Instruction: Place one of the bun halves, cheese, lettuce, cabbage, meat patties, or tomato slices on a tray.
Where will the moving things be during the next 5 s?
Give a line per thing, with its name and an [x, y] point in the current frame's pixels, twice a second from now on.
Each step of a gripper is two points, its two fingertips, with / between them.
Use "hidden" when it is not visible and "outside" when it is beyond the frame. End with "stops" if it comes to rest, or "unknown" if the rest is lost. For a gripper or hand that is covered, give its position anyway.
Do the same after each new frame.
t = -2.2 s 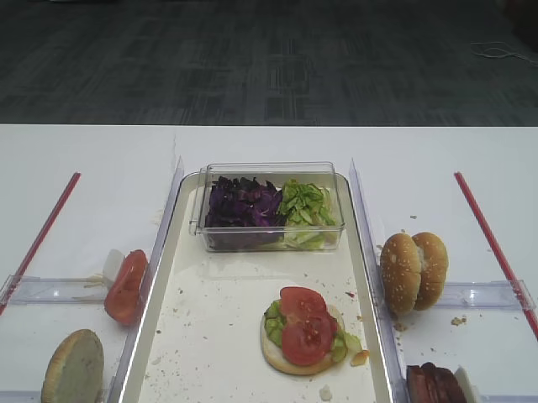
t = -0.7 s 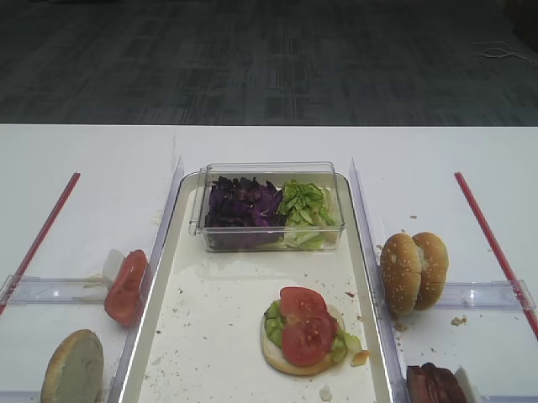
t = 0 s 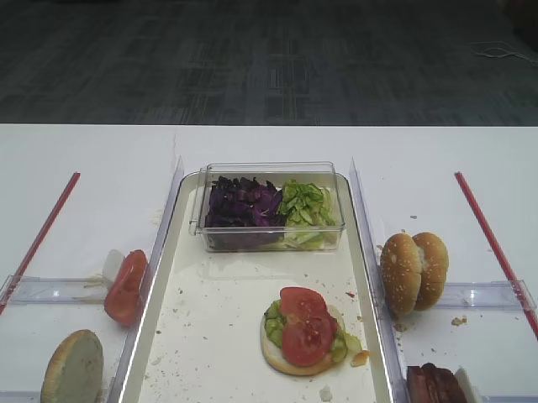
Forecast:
robot's right gripper: outside outside outside [429, 391]/[487, 383] [379, 401]/[432, 395] [384, 401]/[425, 398] [380, 394]/[422, 389] [382, 401]/[424, 397] [406, 401]/[427, 397] [412, 401]/[425, 398] [413, 396]/[426, 394]

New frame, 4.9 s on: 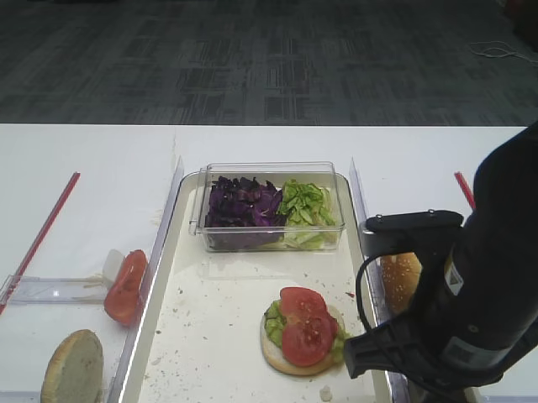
round meat slice: hidden hidden [414, 390] [398, 361] [402, 332] [428, 287] [352, 275] [300, 283] [286, 309] [294, 316] [299, 321]
robot's right gripper: [413, 396]/[426, 394] [403, 382]/[415, 379] [402, 382]/[415, 379] [389, 350]/[402, 348] [393, 325]/[405, 322] [425, 278]/[437, 276] [353, 263]/[364, 262] [282, 272]/[292, 273] [284, 298]/[293, 298] [288, 310]/[297, 310] [289, 317]/[323, 312]

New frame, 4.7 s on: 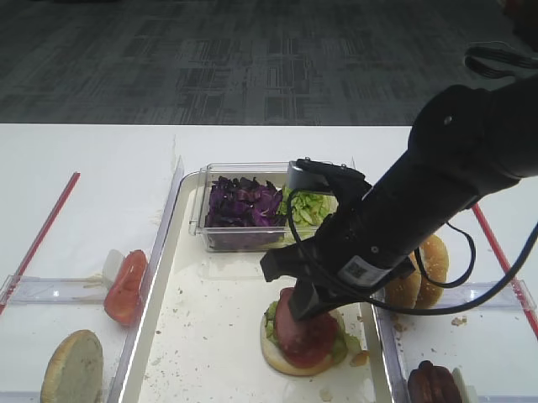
robot's right gripper: [291, 311]/[300, 310] [286, 319]/[329, 311] [282, 286]/[327, 278] [327, 232]/[378, 222] [389, 236]/[444, 221] outside outside outside outside outside outside

